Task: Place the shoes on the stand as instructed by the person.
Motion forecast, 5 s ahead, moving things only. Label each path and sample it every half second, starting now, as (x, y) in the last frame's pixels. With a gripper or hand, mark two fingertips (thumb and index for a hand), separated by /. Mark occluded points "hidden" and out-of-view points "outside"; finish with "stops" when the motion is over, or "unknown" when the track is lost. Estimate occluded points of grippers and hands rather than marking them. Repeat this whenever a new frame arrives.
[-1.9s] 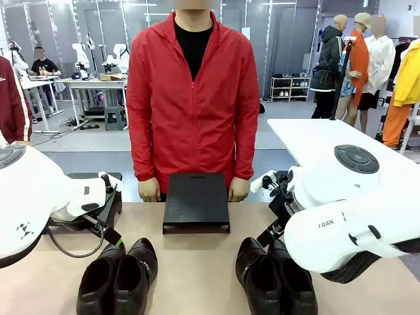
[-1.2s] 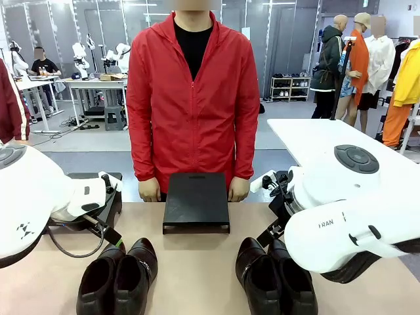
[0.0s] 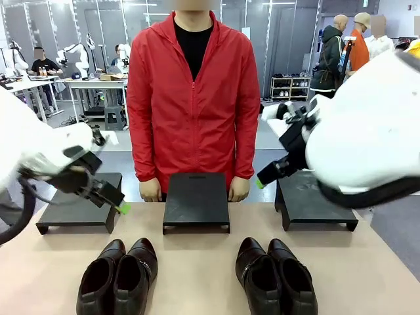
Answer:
hand on the left: (160, 199)/(156, 204) (160, 199)/(156, 204) (161, 199)/(157, 204) (164, 196)/(160, 201) (168, 192)/(163, 197) (173, 187)/(168, 192) (120, 79)/(117, 72) (119, 135)/(103, 140) (123, 156)/(103, 165) (127, 156)/(107, 165) (132, 155)/(111, 164)
hand on the right: (230, 198)/(234, 201) (230, 199)/(234, 203) (230, 199)/(234, 203) (233, 200)/(237, 204) (236, 200)/(240, 205) (238, 201)/(242, 207) (229, 197)/(232, 202) (226, 186)/(230, 190) (230, 187)/(235, 191) (234, 192)/(237, 196) (240, 196)/(244, 200)
robot's left gripper: (127, 210)/(105, 203) (51, 168)/(49, 183) outside outside outside outside outside outside outside (24, 183)/outside (79, 229)/(36, 239)
robot's right gripper: (285, 174)/(259, 184) (325, 164)/(310, 151) outside outside outside stops

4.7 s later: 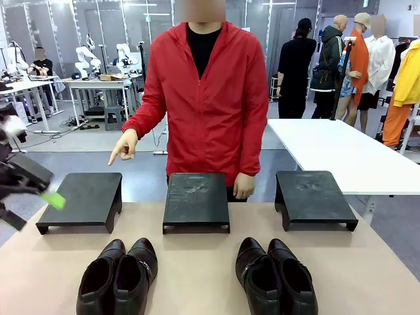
pair of black leather shoes: (117, 279) (117, 279) (117, 279) (117, 279) (117, 279) (117, 279) (117, 279) (107, 271) (74, 239) (42, 216) (41, 219)
hand on the left: (129, 156)/(109, 165) (134, 155)/(112, 163) (138, 154)/(115, 161) (136, 153)/(113, 160) (136, 154)/(112, 160) (135, 153)/(112, 161) (136, 153)/(112, 160) (137, 152)/(113, 159) stops
hand on the right: (235, 194)/(238, 199) (243, 197)/(247, 201) (251, 199)/(256, 204) stops
robot's left gripper: (61, 207)/(25, 225) (89, 238)/(47, 245) (107, 254)/(66, 258) (123, 270)/(84, 274) (126, 277)/(88, 281) (126, 280)/(100, 284) (117, 287)/(111, 288) (112, 279)/(109, 279) (63, 234)/(59, 234) (27, 211)/(24, 211) (27, 218)/(24, 218)

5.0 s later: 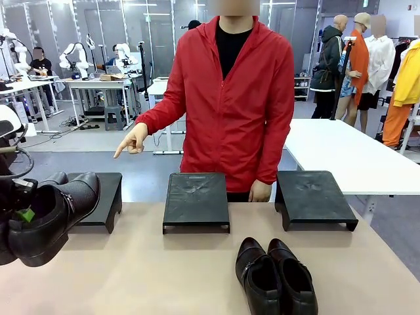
pair of black leather shoes: (41, 219) (47, 201) (55, 185) (65, 183) (75, 180) (79, 183) (81, 186) (81, 191) stops
hand on the left: (138, 151)/(115, 157) (137, 150)/(114, 157) (137, 149)/(113, 156) (134, 147)/(111, 154) (132, 145)/(110, 151) (129, 142)/(104, 147) (131, 139)/(106, 144) (132, 140)/(107, 145) (148, 151)/(133, 158) (163, 166)/(153, 173) (176, 181)/(170, 187)
robot's left gripper: (27, 218)/(24, 218) (26, 207)/(23, 207) (49, 183)/(47, 183) (60, 179)/(58, 178) (69, 184)/(67, 183) (74, 187)/(72, 187) (79, 190)/(70, 189) (85, 183)/(68, 183) (87, 179)/(63, 178) stops

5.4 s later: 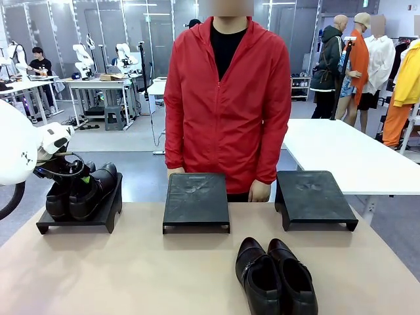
hand on the left: (182, 187)/(177, 192) (183, 186)/(177, 190) (185, 190)/(180, 195) (173, 198)/(169, 202) (163, 202)/(158, 209) (163, 201)/(159, 209) (159, 201)/(154, 209) (164, 201)/(160, 207) (175, 199)/(171, 204) (178, 199)/(173, 204) (179, 199)/(174, 204)
hand on the right: (249, 200)/(254, 205) (254, 200)/(259, 205) (261, 192)/(266, 197) (263, 173)/(269, 179) (270, 46)/(275, 39) (249, 152)/(267, 163) (256, 147)/(280, 156) (262, 147)/(284, 157) (267, 146)/(287, 158) (271, 147)/(291, 160) (273, 147)/(293, 160)
robot's left gripper: (87, 180)/(61, 179) (70, 157)/(44, 162) outside outside outside outside stops
robot's right gripper: outside outside outside outside outside outside outside outside (391, 180)/(351, 165) (348, 212)/(306, 207) (319, 246)/(280, 242)

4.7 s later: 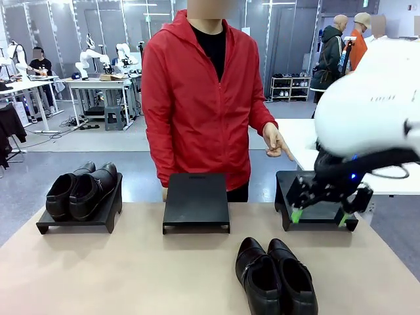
pair of black leather shoes: (276, 279) (276, 279) (276, 279) (276, 279) (276, 279) (277, 277) (290, 258) (328, 223) (366, 204) (364, 199) (358, 178)
robot's right gripper: (336, 224)/(295, 220) (308, 251)/(272, 247) (299, 264)/(263, 261) (296, 277)/(264, 277) (288, 286)/(266, 286) (280, 288)/(276, 288) (288, 261)/(285, 260) (339, 218)/(335, 217) (375, 203)/(372, 203) (375, 209)/(372, 208) (364, 180)/(360, 180)

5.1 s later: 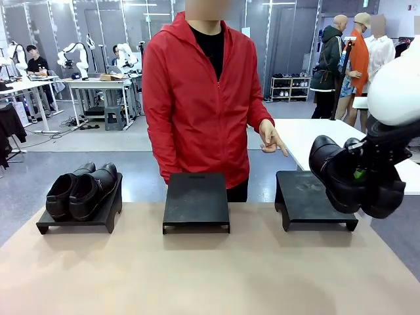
pair of black leather shoes: (357, 177) (347, 175) (334, 177) (324, 181) (320, 183) (320, 184) (320, 186) stops
robot's right gripper: (361, 177)/(358, 176) (353, 176)/(351, 176) (340, 176)/(337, 176) (328, 183)/(325, 183) (324, 186)/(322, 186) (326, 187)/(323, 187) (330, 184)/(320, 183) (336, 182)/(315, 182) (336, 182)/(315, 181) stops

